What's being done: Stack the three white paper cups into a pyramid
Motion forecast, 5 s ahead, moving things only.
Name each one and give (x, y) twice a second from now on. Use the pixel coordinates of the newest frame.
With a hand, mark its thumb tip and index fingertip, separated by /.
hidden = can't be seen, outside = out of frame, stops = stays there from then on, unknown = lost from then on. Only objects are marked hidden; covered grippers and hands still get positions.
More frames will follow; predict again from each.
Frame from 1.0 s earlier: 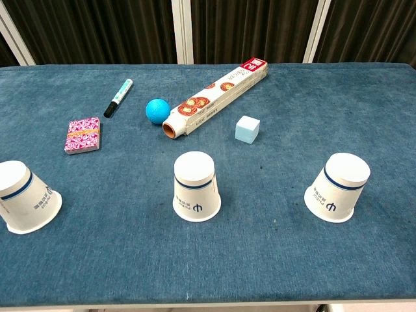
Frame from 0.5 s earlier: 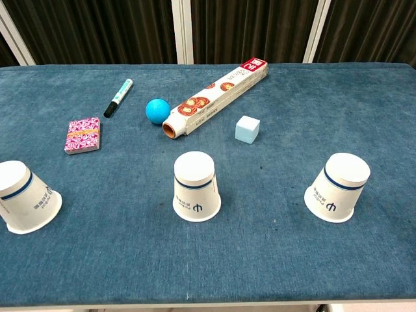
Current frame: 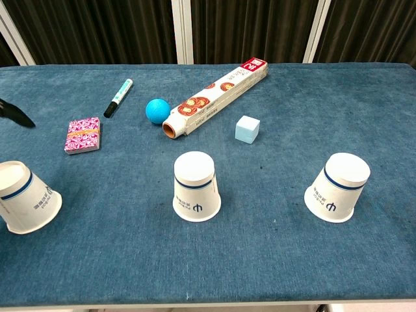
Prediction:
white paper cup with blue stripe: (26, 197) (26, 197) (32, 191) (71, 181) (136, 178) (156, 184) (159, 187) stops
white paper cup with blue stripe: (196, 187) (196, 187) (196, 187) (196, 187) (198, 187) (206, 187) stops
left robot hand: (0, 192)/(34, 126) (0, 200)/(30, 150) (5, 196)/(34, 158) (44, 182)/(74, 150) (114, 177)/(142, 147) (137, 183)/(163, 154) (136, 190)/(166, 152) (104, 183)/(145, 125) (61, 167)/(94, 102) (35, 164)/(65, 100) (16, 159)/(44, 94)
right robot hand: outside outside outside outside outside outside outside outside (406, 155)/(389, 97) (380, 176)/(346, 135) (363, 186)/(328, 160)

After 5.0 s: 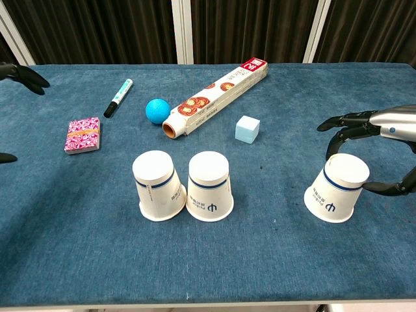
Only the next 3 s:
white paper cup with blue stripe: (337, 188) (315, 107) (197, 106) (174, 131) (170, 141) stops
left robot hand: (16, 159)/(44, 94) (0, 151)/(5, 85) outside outside outside outside outside
right robot hand: (363, 186)/(328, 160) (350, 101)/(330, 62) (228, 92)/(191, 60) (196, 119)/(161, 91) (190, 125)/(153, 94) (197, 108)/(147, 62) outside

